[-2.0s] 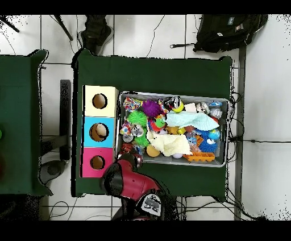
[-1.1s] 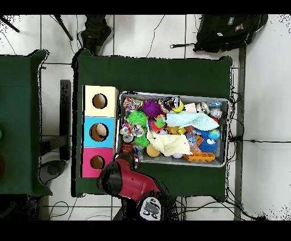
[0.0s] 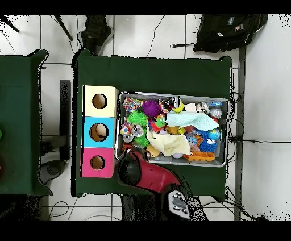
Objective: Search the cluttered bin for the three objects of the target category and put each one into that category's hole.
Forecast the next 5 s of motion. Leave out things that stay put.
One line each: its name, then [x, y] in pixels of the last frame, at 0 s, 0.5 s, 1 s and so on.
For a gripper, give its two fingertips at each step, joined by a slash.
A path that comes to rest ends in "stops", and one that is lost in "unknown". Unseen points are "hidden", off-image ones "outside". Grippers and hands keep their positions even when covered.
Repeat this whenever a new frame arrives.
gripper: [142, 149]/[142, 149] [147, 139]/[147, 139] [139, 140]/[139, 140] [129, 141]/[137, 140] [126, 145]/[134, 143] [128, 144]/[137, 143] [131, 145]/[140, 143] [131, 147]/[139, 144] [132, 149]/[140, 146] [134, 148]/[142, 145] [137, 146]/[145, 143]

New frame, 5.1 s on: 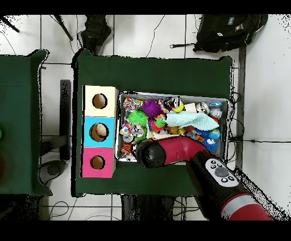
gripper: [137, 146]/[145, 143] [138, 147]/[146, 144] [138, 146]/[142, 144] [141, 144]/[141, 144] [141, 144]/[141, 144] [137, 146]/[137, 146] [129, 150]/[129, 150] [121, 168]/[121, 168] [121, 174]/[121, 174] [120, 175]/[120, 175] [119, 177]/[119, 177]

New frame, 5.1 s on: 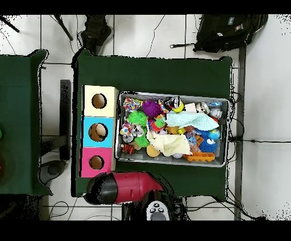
gripper: [119, 177]/[119, 177] [118, 178]/[118, 178] [118, 177]/[118, 177] [119, 177]/[119, 177] [120, 175]/[120, 175] [120, 173]/[120, 173] [122, 168]/[122, 168] [127, 153]/[127, 153] [129, 149]/[129, 149] [126, 148]/[126, 148] [126, 145]/[126, 145]

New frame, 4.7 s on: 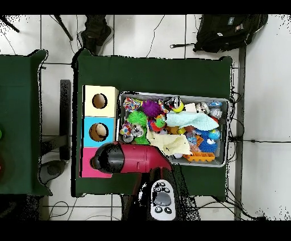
gripper: [126, 148]/[126, 148] [127, 143]/[127, 143] [127, 137]/[127, 137] [119, 130]/[129, 131] [115, 127]/[125, 127] [113, 121]/[123, 122] [112, 119]/[122, 120] [119, 117]/[128, 118] [127, 120]/[137, 122] [128, 125]/[138, 126] [127, 128]/[137, 129]

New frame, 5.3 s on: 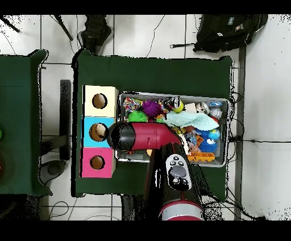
gripper: [127, 131]/[136, 131] [124, 134]/[133, 135] [120, 139]/[129, 139] [123, 140]/[124, 140] [123, 141]/[123, 141] [123, 141]/[123, 141] [121, 139]/[121, 139] [119, 139]/[119, 139] [119, 138]/[119, 138] [120, 137]/[130, 138] [122, 137]/[131, 137]

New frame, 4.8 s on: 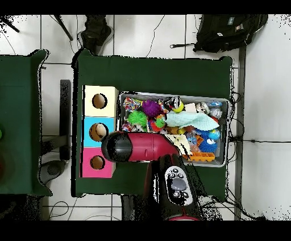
gripper: [122, 137]/[131, 138] [123, 137]/[133, 137] [125, 138]/[134, 139] [125, 139]/[134, 140] [125, 142]/[134, 143] [127, 143]/[134, 144] [132, 142]/[132, 142] [130, 144]/[131, 144] [127, 144]/[127, 144] stops

